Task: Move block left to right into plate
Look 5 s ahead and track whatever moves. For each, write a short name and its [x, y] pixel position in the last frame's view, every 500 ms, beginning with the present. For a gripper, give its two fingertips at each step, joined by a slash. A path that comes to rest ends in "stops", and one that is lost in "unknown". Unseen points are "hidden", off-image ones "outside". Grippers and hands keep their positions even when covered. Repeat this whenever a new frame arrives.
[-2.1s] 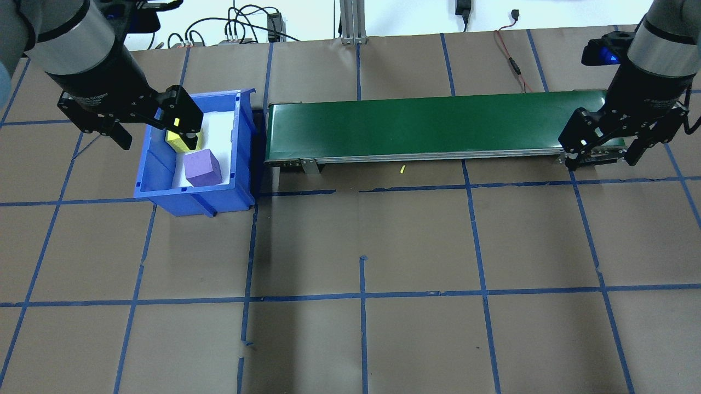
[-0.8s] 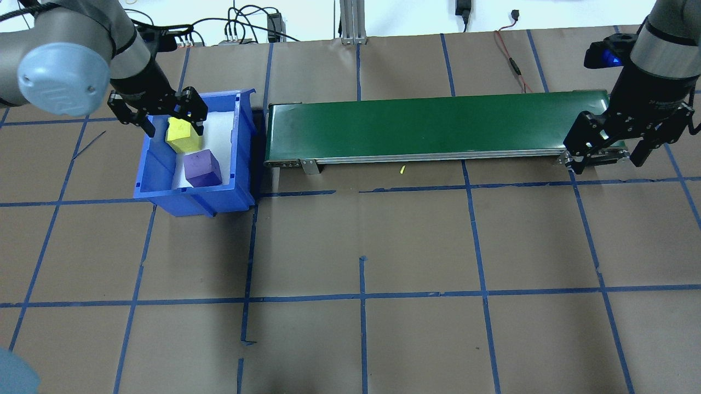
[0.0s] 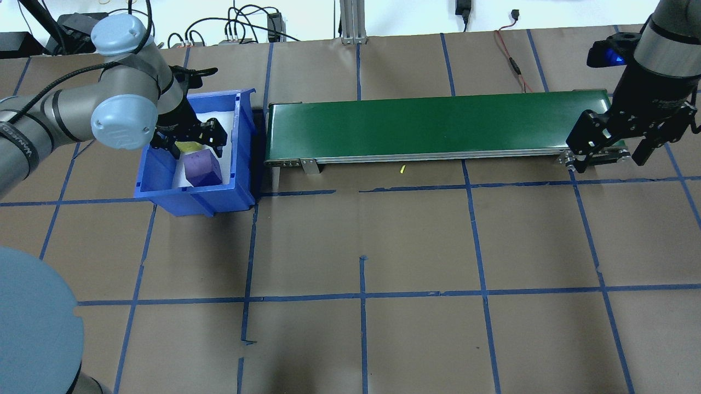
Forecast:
purple block: [203, 169] [201, 165] [198, 139] [248, 98] [288, 112] [300, 124] [310, 124] [323, 123] [338, 123] [352, 122] [366, 121]
robot's left gripper: [187, 166]/[218, 164] [197, 167]/[209, 167] [183, 120]/[198, 118] [243, 97]/[260, 95] [282, 113]/[303, 113] [277, 122]/[315, 123] [273, 111]/[313, 112] [226, 88]/[267, 88] [195, 77]/[236, 75] [184, 74]/[225, 72] [179, 75]/[219, 66]

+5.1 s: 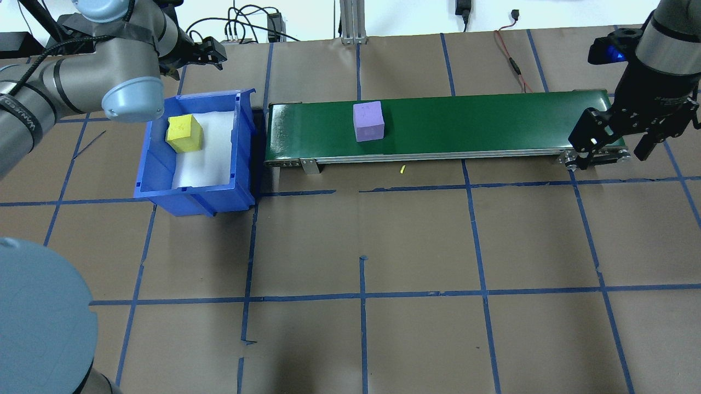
purple block: [368, 121] [385, 120] [399, 120] [414, 119] [431, 119] [445, 118] [459, 118] [474, 117] [492, 110] [611, 96] hidden
yellow block: [184, 134] [184, 134] [184, 134] [184, 134] [184, 134] [183, 134] [186, 125] [198, 109] [248, 107] [284, 118] [302, 121]
robot's left gripper: [178, 78]/[217, 66] [180, 103]/[207, 74] [179, 133]/[192, 100] [186, 145]/[193, 113] [188, 149]/[194, 124] [187, 146]/[191, 127] [184, 133]/[187, 113] [197, 115]/[201, 94] [251, 115]/[254, 92] [288, 128]/[291, 100] [293, 135]/[298, 98]
robot's right gripper: [582, 166]/[638, 158] [582, 166]/[637, 158] [567, 150]/[620, 144] [512, 117]/[556, 123] [474, 110]/[514, 120] [464, 112]/[502, 125] [463, 114]/[499, 126] [465, 119]/[488, 127] [482, 118]/[492, 119] [604, 107]/[615, 103] outside

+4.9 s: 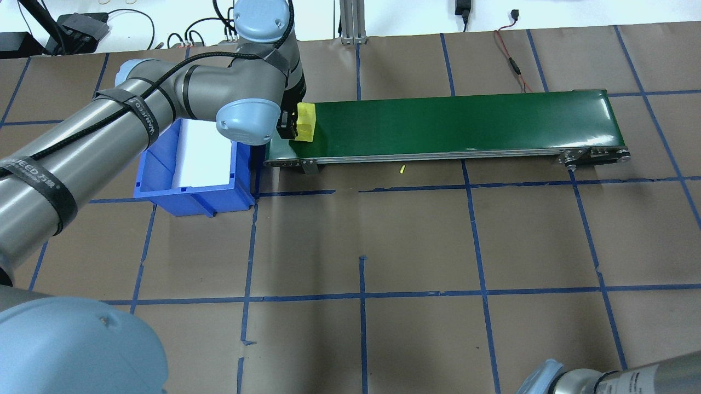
yellow block: [300, 121] [314, 119] [328, 119] [343, 118] [358, 118] [373, 117] [389, 117] [404, 116] [419, 115] [433, 115] [455, 111]
robot's left gripper: [293, 135]/[298, 98] [290, 126]/[296, 86] [233, 115]/[255, 77] [157, 123]/[197, 90] [119, 120]/[178, 101] [129, 116]/[188, 111] [145, 118]/[200, 113] [140, 121]/[198, 118] [152, 133]/[208, 131] [159, 138]/[216, 137] [144, 137]/[203, 138]
robot's right gripper: outside outside outside outside [558, 120]/[601, 117] [469, 101]/[509, 109] [439, 97]/[476, 110] [426, 99]/[462, 114] [421, 98]/[456, 115] [420, 102]/[453, 118] [432, 115]/[446, 121]

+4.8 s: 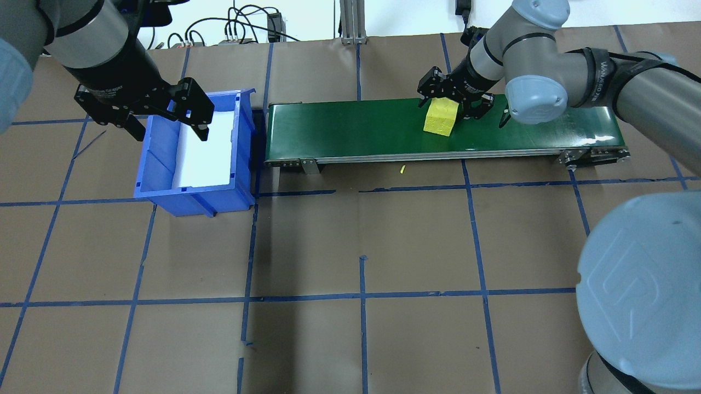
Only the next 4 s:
yellow block: [441, 115] [475, 104] [641, 137] hidden hidden hidden hidden hidden hidden
robot's right gripper: [425, 110]/[445, 119] [461, 106]/[476, 109] [614, 130]/[635, 126] outside outside outside outside [683, 196]/outside [539, 160]/[591, 159]

